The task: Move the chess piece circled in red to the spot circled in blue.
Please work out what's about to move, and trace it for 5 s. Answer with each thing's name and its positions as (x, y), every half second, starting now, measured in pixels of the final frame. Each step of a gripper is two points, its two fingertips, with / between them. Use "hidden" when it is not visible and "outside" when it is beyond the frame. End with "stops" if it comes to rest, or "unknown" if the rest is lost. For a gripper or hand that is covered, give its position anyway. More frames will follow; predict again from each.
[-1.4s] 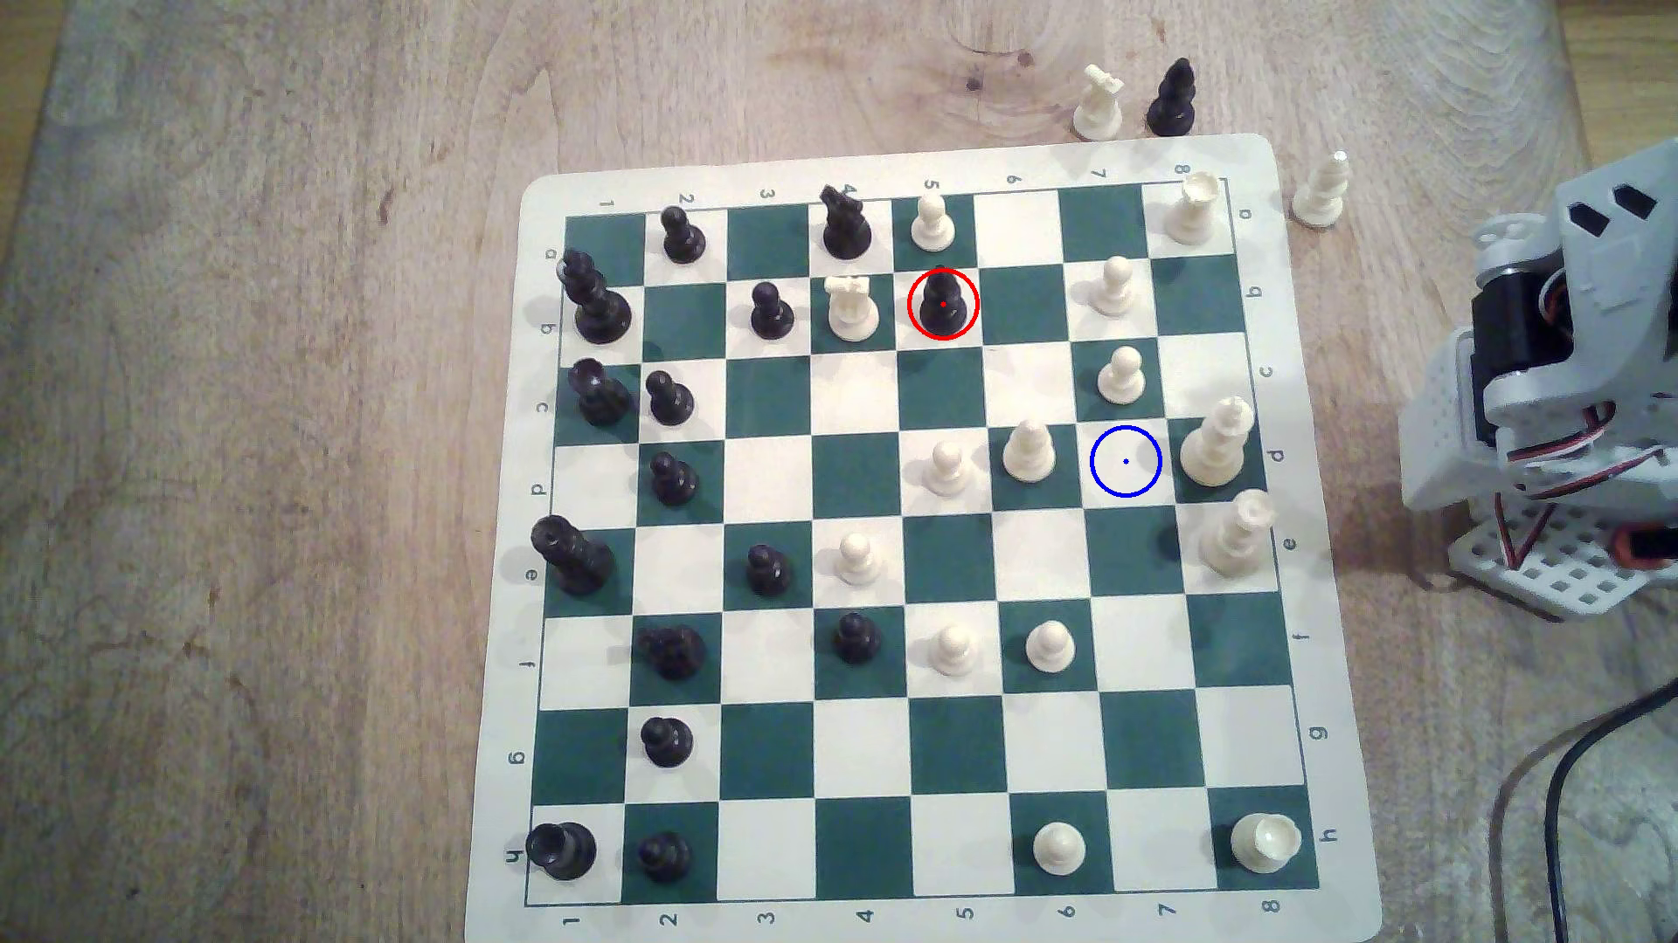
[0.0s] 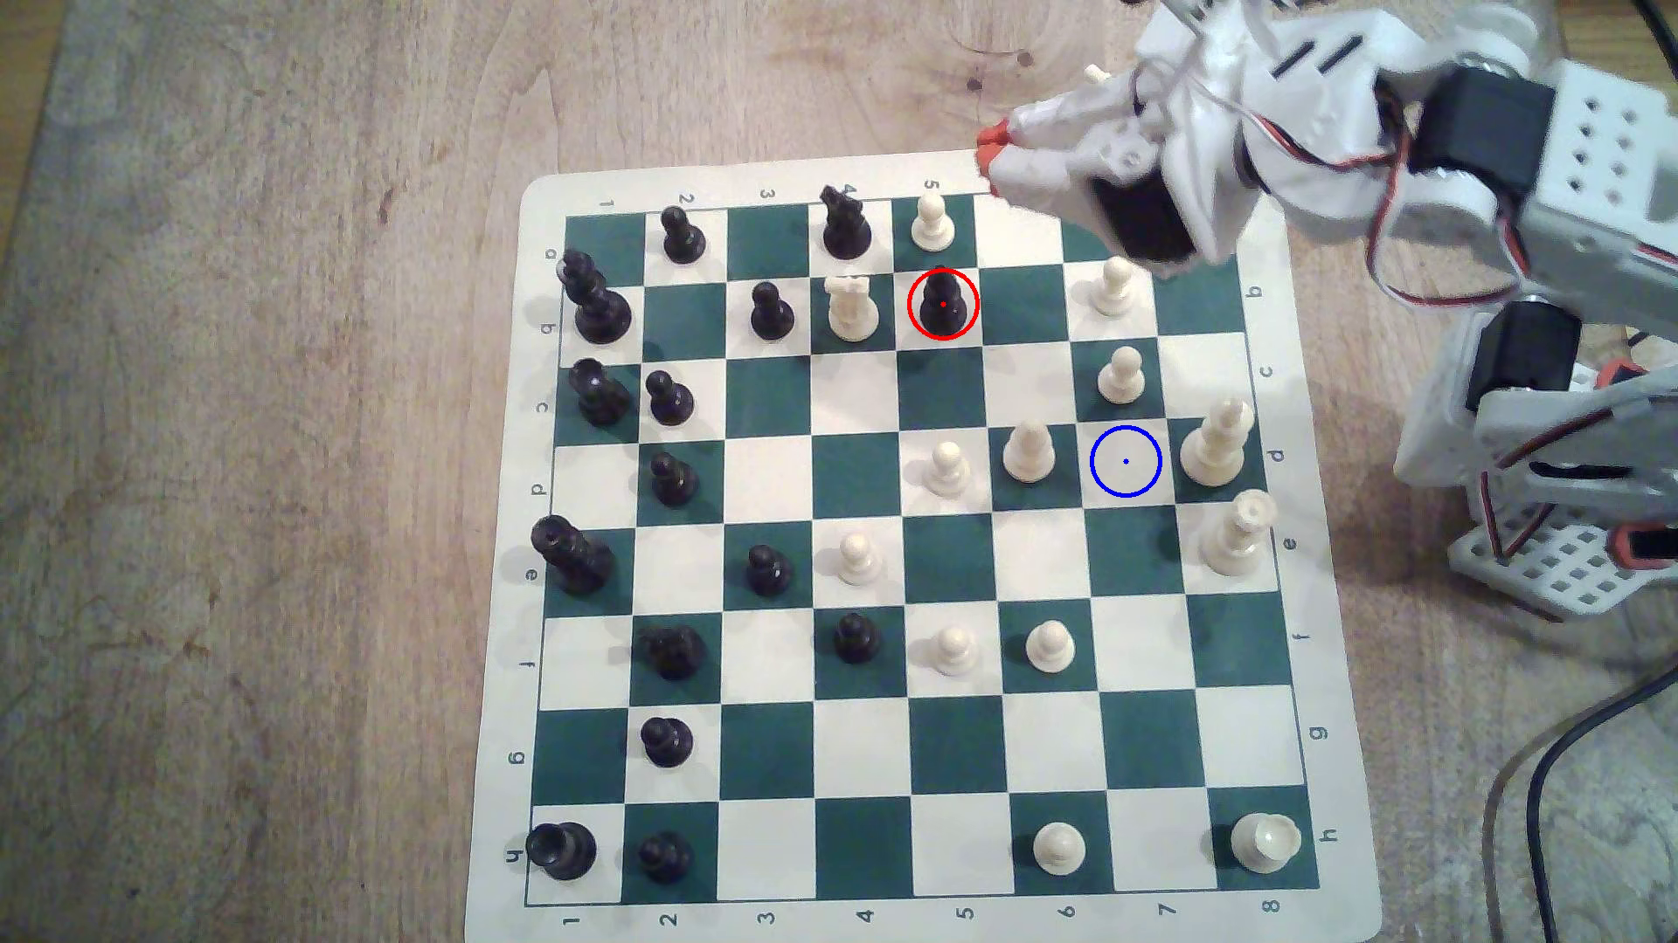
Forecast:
black chess piece: (944, 301) (944, 301) (944, 301) (944, 301) (944, 301) (944, 301) (944, 301) (944, 301) (944, 301) (965, 288) (1057, 351)
gripper: (958, 184)/(958, 183) (966, 223)/(987, 189) (947, 269)/(972, 224) (908, 267)/(930, 228) (926, 299)/(947, 260) (923, 307)/(943, 270) (915, 304)/(933, 271) (915, 306)/(927, 283) (914, 306)/(923, 291) (945, 291)/(953, 275) (1042, 350)/(1046, 331)

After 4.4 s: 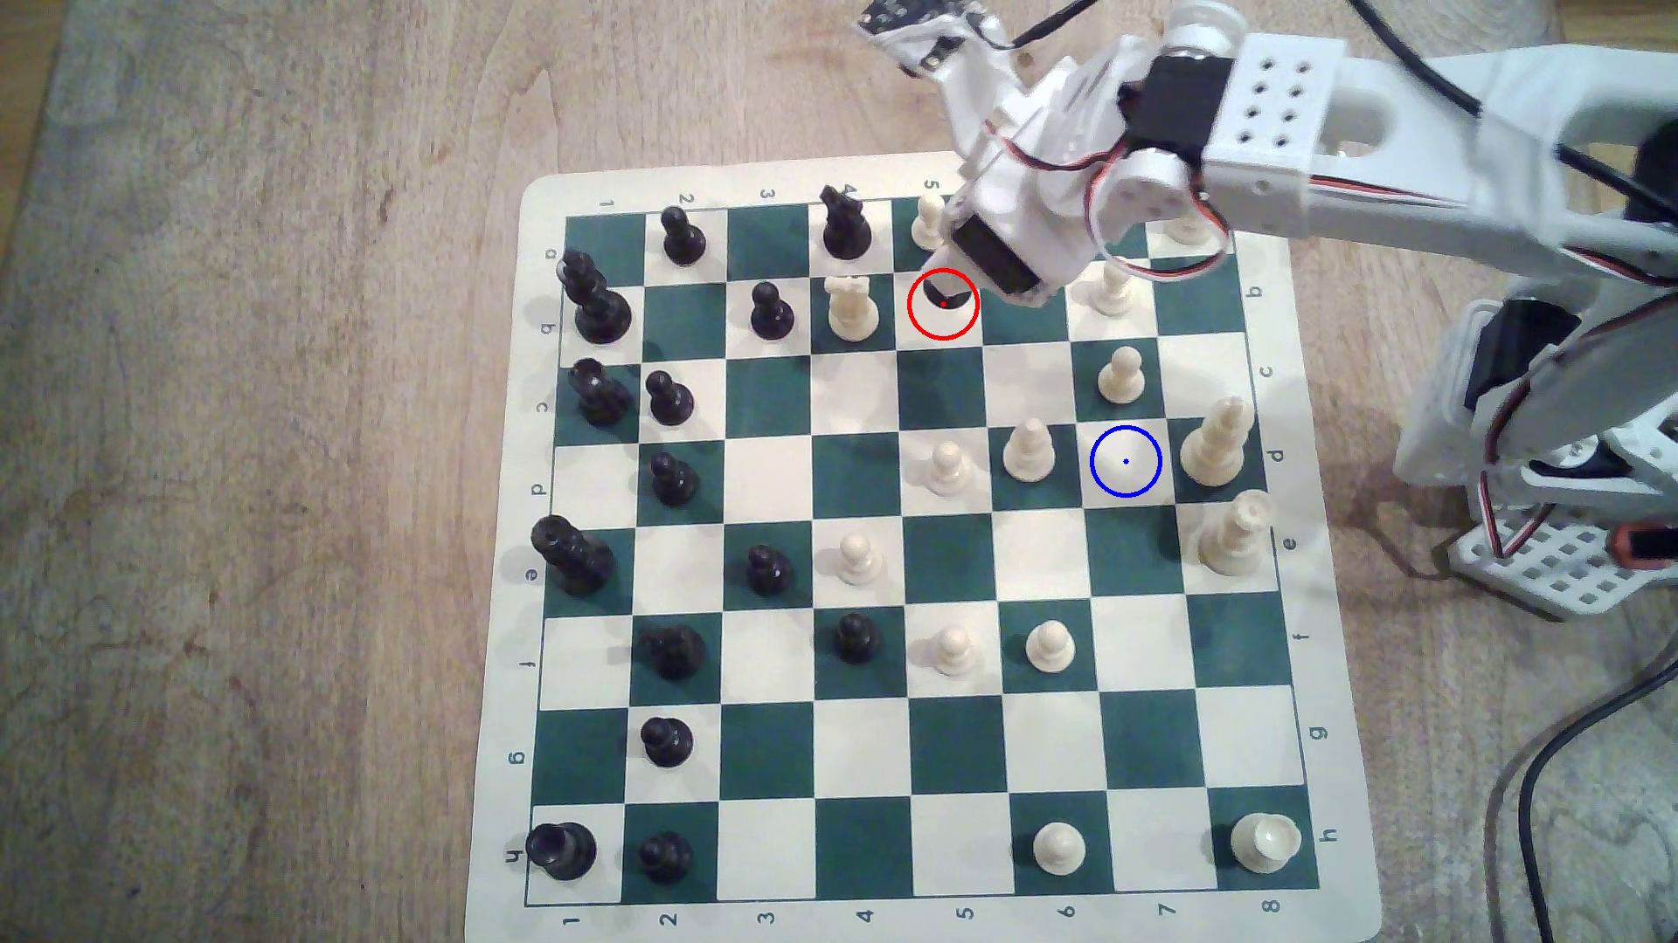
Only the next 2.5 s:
black chess piece: (947, 275) (1038, 338) (1111, 431) (1129, 455) stops
gripper: (924, 276)/(932, 260) (1014, 324)/(1021, 306) (1131, 456)/(1131, 436) (1129, 479)/(1129, 461) (1112, 467)/(1113, 449) (1116, 459)/(1116, 440)

